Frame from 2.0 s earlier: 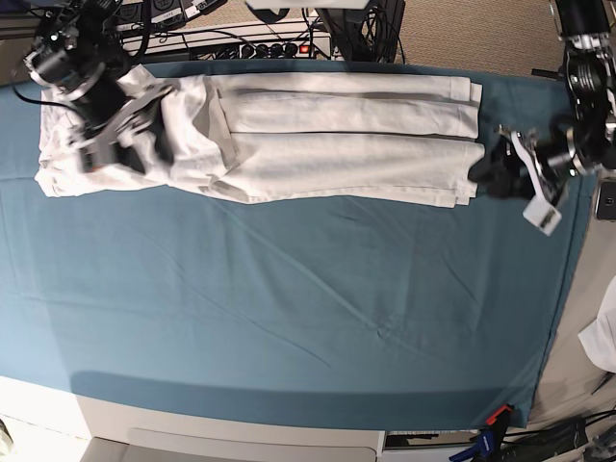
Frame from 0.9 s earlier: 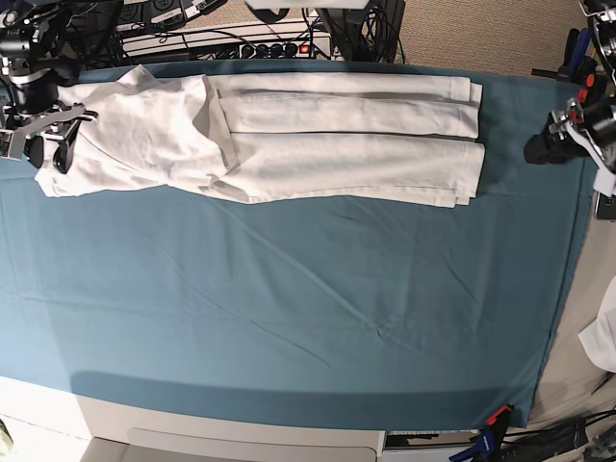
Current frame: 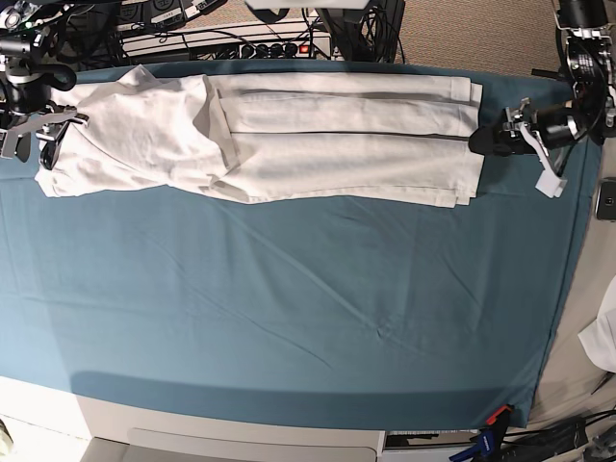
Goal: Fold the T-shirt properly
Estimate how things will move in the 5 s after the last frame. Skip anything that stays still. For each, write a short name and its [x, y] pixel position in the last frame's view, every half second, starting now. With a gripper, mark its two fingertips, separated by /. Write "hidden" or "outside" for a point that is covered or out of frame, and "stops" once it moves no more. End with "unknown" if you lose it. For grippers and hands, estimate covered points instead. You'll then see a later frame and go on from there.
white T-shirt: [262, 136] [262, 136] [262, 135] [256, 137] [208, 135] [182, 134] [178, 134] stops
robot's left gripper: [492, 155]/[476, 153] [465, 148]/[450, 146] [456, 142]/[451, 140] [433, 158]/[431, 155] [279, 130]/[276, 125] [188, 131]/[185, 126] [182, 137]/[180, 132] [173, 132]/[171, 127] [174, 144]/[165, 121] [204, 141]/[204, 140] [242, 122]/[242, 122]
robot's right gripper: [58, 157]/[35, 151] [57, 157]/[34, 151] [57, 157]/[34, 151] [55, 146]/[34, 138] [50, 136]/[31, 128] [50, 137]/[31, 128] [51, 137]/[31, 129] [50, 137]/[31, 129] [50, 137]/[31, 129] [29, 146]/[9, 139] [27, 159]/[11, 151]

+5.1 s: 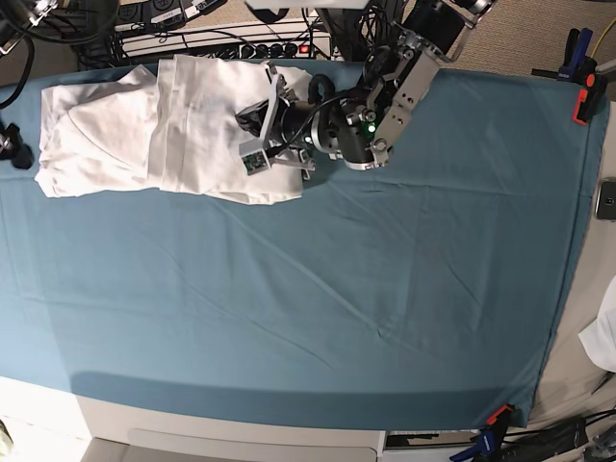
white T-shirt: [177, 131] [177, 131] [177, 131] [178, 131] [180, 130] [179, 130] [182, 131] [186, 132] [205, 132] [226, 132] [228, 133]
robot's left gripper: [241, 122]/[240, 121] [238, 123]/[236, 118] [238, 123]/[236, 118] [238, 123]/[236, 118] [238, 123]/[236, 118] [238, 123]/[236, 118] [238, 124]/[236, 119] [265, 154]/[262, 150] [307, 147]/[304, 143] [317, 143]/[314, 138] [316, 137]/[314, 133]
robot's right gripper: [36, 157]/[25, 148] [44, 144]/[38, 132] [41, 143]/[32, 131] [73, 156]/[65, 145] [88, 156]/[83, 145] [81, 148]/[77, 140] [67, 153]/[67, 152] [88, 157]/[86, 157] [161, 131]/[159, 131] [225, 127]/[222, 128] [229, 146]/[227, 147]

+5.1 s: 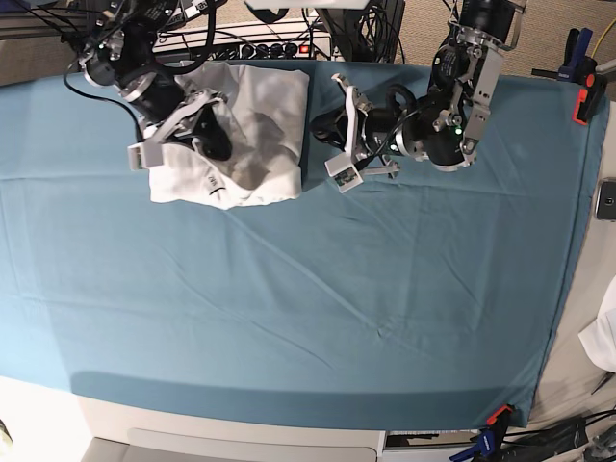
robot's left gripper: [316, 136]/[314, 132] [316, 134]/[314, 130] [316, 132]/[314, 127] [316, 133]/[313, 128] [316, 133]/[313, 128] [315, 133]/[313, 129] [326, 153]/[324, 151] [247, 90]/[247, 89] [209, 102]/[209, 101] [261, 102]/[260, 101] [261, 103]/[261, 102]
robot's right gripper: [235, 145]/[232, 146] [265, 143]/[249, 149] [158, 155]/[138, 160] [137, 141]/[136, 141] [220, 105]/[219, 105] [294, 98]/[294, 98] [189, 132]/[189, 133] [179, 143]/[179, 144] [178, 161]/[177, 161] [169, 166]/[168, 166] [176, 185]/[176, 185]

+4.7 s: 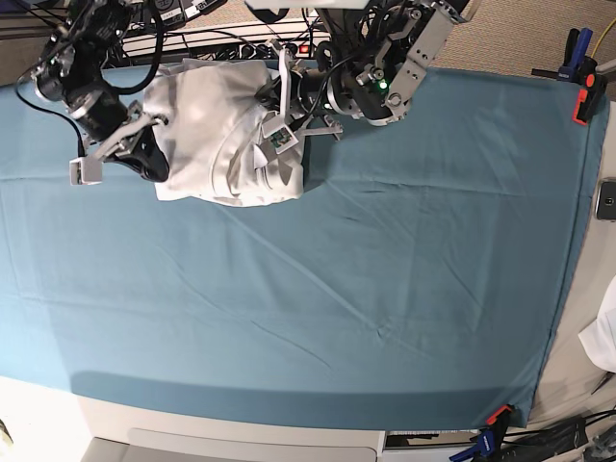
robot's left gripper: [261, 102]/[261, 102] [262, 103]/[261, 102] [271, 107]/[270, 106] [334, 142]/[315, 129] [366, 116]/[342, 103] [376, 110]/[351, 98] [377, 104]/[352, 92] [374, 102]/[349, 91] [346, 96]/[320, 84] [310, 97]/[276, 80] [299, 92]/[295, 91]
robot's right gripper: [170, 169]/[170, 169] [156, 182]/[156, 182] [133, 172]/[129, 171] [119, 189]/[109, 186] [131, 214]/[130, 209] [172, 205]/[168, 201] [172, 204]/[168, 201] [180, 185]/[173, 186] stops

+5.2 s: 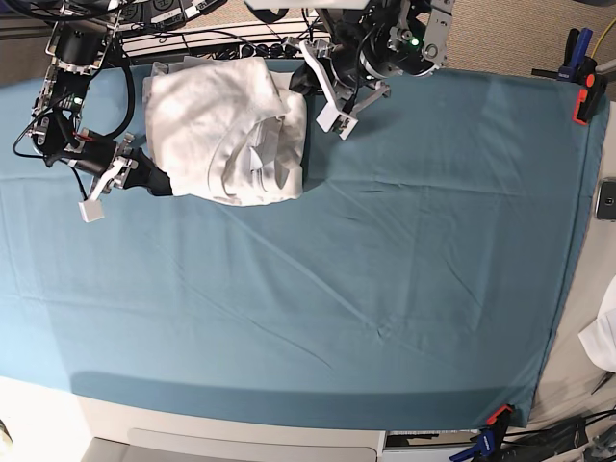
white T-shirt: [226, 131] [219, 126] [234, 130] [246, 139] [257, 148] [262, 152] stops
robot's left gripper: [299, 94]/[295, 92] [303, 111]/[298, 109] [307, 150]/[303, 148] [307, 204]/[303, 202] [285, 225]/[281, 223] [291, 236]/[288, 233] [300, 247]/[284, 235] [308, 264]/[303, 260] [320, 225]/[320, 225] [317, 155]/[317, 155] [283, 151]/[283, 150]
robot's right gripper: [178, 181]/[177, 181] [156, 165]/[155, 165] [177, 136]/[176, 136] [195, 116]/[194, 117] [226, 110]/[224, 111] [229, 100]/[228, 100] [228, 99]/[224, 100] [131, 113]/[128, 113] [144, 122]/[143, 122] [217, 142]/[216, 142] [220, 129]/[220, 129]

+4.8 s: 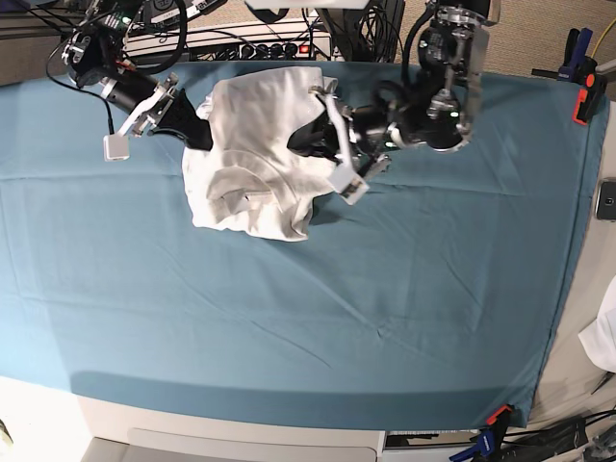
white T-shirt: [262, 151] [262, 151] [262, 151] [262, 153] [262, 154] [262, 154] [262, 154] [260, 156] [258, 159] [255, 162] [261, 155]
robot's left gripper: [294, 151]/[293, 150] [288, 152]/[288, 152] [289, 153]/[289, 152] [289, 153]/[289, 152] [298, 159]/[297, 158] [298, 158]/[297, 157] [297, 158]/[296, 157] [301, 165]/[301, 164] [304, 165]/[303, 165] [304, 166]/[303, 166] [333, 197]/[332, 196]
robot's right gripper: [218, 136]/[218, 136] [219, 112]/[219, 112] [188, 91]/[188, 91] [225, 87]/[225, 87] [237, 86]/[237, 87] [268, 99]/[268, 99] [197, 89]/[197, 89] [240, 107]/[240, 107] [259, 107]/[259, 107] [223, 112]/[223, 112] [197, 68]/[196, 68]

